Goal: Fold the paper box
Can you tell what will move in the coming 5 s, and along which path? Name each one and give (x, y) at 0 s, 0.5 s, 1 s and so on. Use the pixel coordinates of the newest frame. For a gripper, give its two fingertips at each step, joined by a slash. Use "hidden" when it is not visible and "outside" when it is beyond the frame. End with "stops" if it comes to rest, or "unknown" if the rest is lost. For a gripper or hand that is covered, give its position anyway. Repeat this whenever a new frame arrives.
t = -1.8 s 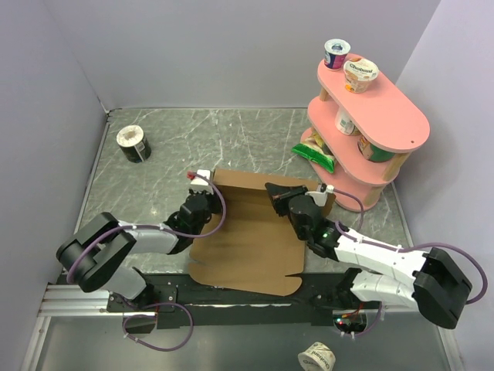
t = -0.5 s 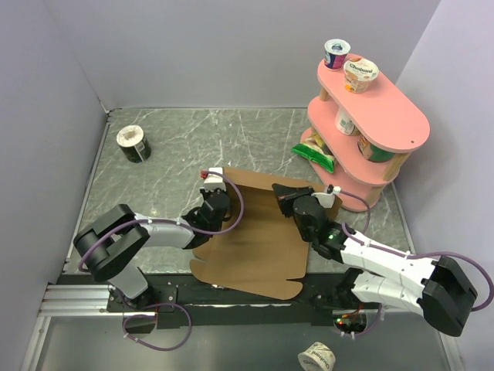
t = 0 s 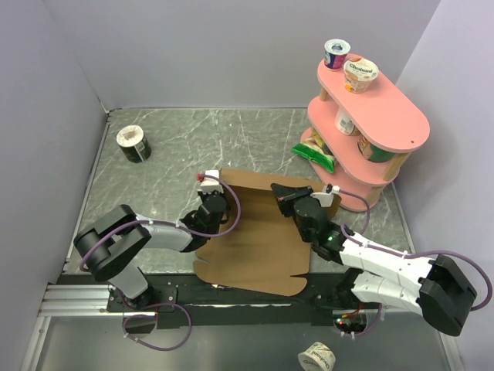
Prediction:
brown cardboard box: (259, 227) (259, 227) (259, 227) (260, 226) (261, 226) (261, 227) (262, 227) (251, 207) (240, 207) (235, 211) (232, 213)
robot's left gripper: (219, 188)/(223, 188) (208, 199)/(224, 197) (210, 197)/(228, 197) (220, 189)/(238, 190) (228, 186)/(232, 187) (230, 189)/(230, 189) (232, 191)/(232, 191) (206, 180)/(206, 180) (200, 178)/(200, 178) (199, 178)/(199, 178) (195, 180)/(195, 180)
robot's right gripper: (274, 185)/(274, 185) (274, 185)/(274, 185) (276, 185)/(276, 185) (276, 185)/(276, 185) (276, 183)/(276, 183) (279, 184)/(279, 184) (283, 186)/(283, 186) (282, 180)/(299, 188) (293, 165)/(317, 163) (278, 151)/(297, 154) (268, 158)/(284, 165)

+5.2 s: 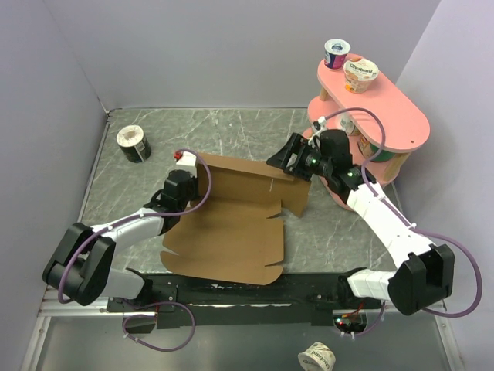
brown cardboard box: (232, 215) (228, 218) (232, 215) (235, 215) (235, 216) (235, 218) (233, 219) (234, 218) (238, 217) (242, 218) (242, 218)
robot's left gripper: (194, 181)/(194, 181) (192, 182)/(192, 182) (195, 179)/(195, 179) (199, 179)/(199, 179) (199, 182)/(199, 182) (199, 182)/(199, 182) (198, 183)/(198, 183) (198, 183)/(198, 183) (200, 186)/(200, 186) (207, 184)/(207, 184) (207, 183)/(207, 183)
robot's right gripper: (268, 161)/(284, 170) (263, 170)/(279, 179) (270, 176)/(292, 184) (271, 172)/(296, 165) (273, 180)/(298, 163) (275, 192)/(293, 174) (282, 181)/(289, 173) (282, 174)/(286, 171) (281, 170)/(285, 167) (275, 180)/(291, 167) (291, 178)/(303, 169)

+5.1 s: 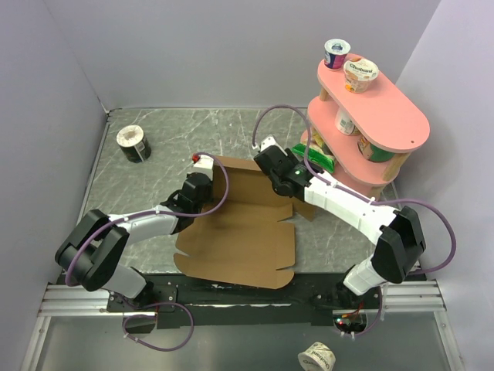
robot's right gripper: (293, 178)/(303, 171) (303, 176)/(304, 175) (296, 177)/(297, 176) (293, 178)/(293, 178) (286, 182)/(287, 181) (268, 193)/(290, 180) (291, 170)/(303, 169) (291, 181)/(301, 180) (274, 176)/(285, 173) (259, 173)/(276, 170) (263, 166)/(280, 170)

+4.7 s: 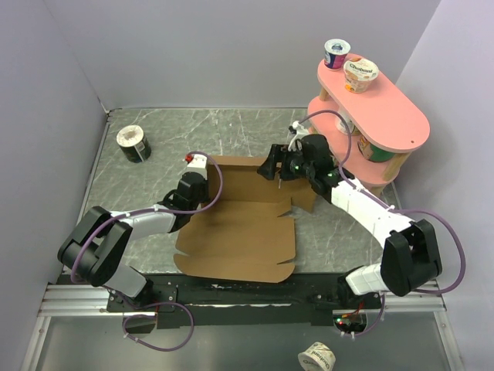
brown cardboard box: (240, 215) (241, 217) (242, 219) (245, 219) (247, 216) (250, 212) (251, 209) (249, 208) (248, 208) (246, 207) (242, 209)
robot's left gripper: (205, 185)/(205, 185) (207, 187)/(207, 187) (206, 187)/(206, 187) (203, 187)/(211, 188) (193, 190)/(215, 194) (203, 195)/(214, 197) (210, 182)/(213, 183) (213, 174)/(225, 178) (210, 167)/(224, 170) (218, 168)/(221, 168) (215, 168)/(216, 168)
robot's right gripper: (257, 170)/(275, 169) (267, 164)/(282, 172) (269, 165)/(275, 173) (270, 164)/(272, 168) (270, 162)/(272, 165) (273, 161)/(273, 162) (275, 157)/(277, 162) (274, 156)/(281, 166) (274, 158)/(281, 167) (274, 158)/(285, 170) (288, 168)/(306, 174)

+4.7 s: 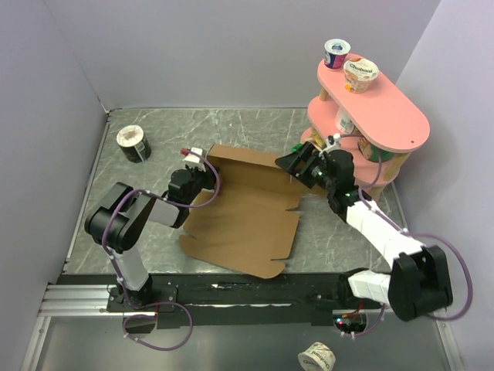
brown cardboard box: (245, 207) (239, 211) (233, 215) (230, 215) (221, 211) (217, 212) (217, 211) (208, 218) (214, 218) (221, 215) (225, 212)
robot's left gripper: (217, 167)/(219, 168) (208, 169)/(209, 169) (198, 175)/(199, 175) (194, 174)/(194, 174) (179, 175)/(180, 175) (176, 179)/(177, 178) (178, 181)/(179, 181) (174, 185)/(176, 185) (179, 185)/(180, 185) stops
robot's right gripper: (277, 160)/(292, 170) (301, 156)/(322, 159) (308, 147)/(326, 149) (303, 152)/(316, 153) (291, 145)/(309, 144) (268, 157)/(284, 155) (258, 166)/(275, 170) (250, 179)/(266, 178) (244, 186)/(254, 180) (245, 189)/(256, 181) (248, 176)/(267, 167)

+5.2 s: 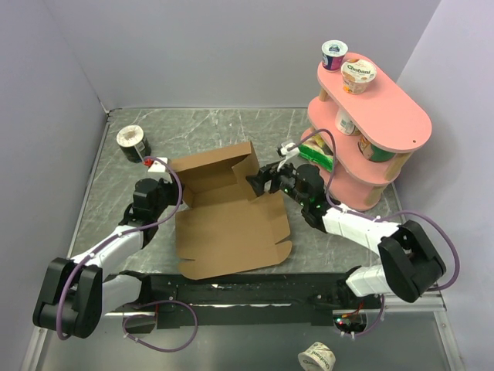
robot's right gripper: (248, 175)/(267, 165) (246, 173)/(266, 158) (245, 174)/(263, 157) (247, 169)/(263, 157) (253, 162)/(257, 159) (248, 169)/(267, 154) (248, 175)/(263, 159) (247, 176)/(262, 160) (248, 168)/(259, 159) (243, 170)/(260, 155) (250, 183)/(267, 169)

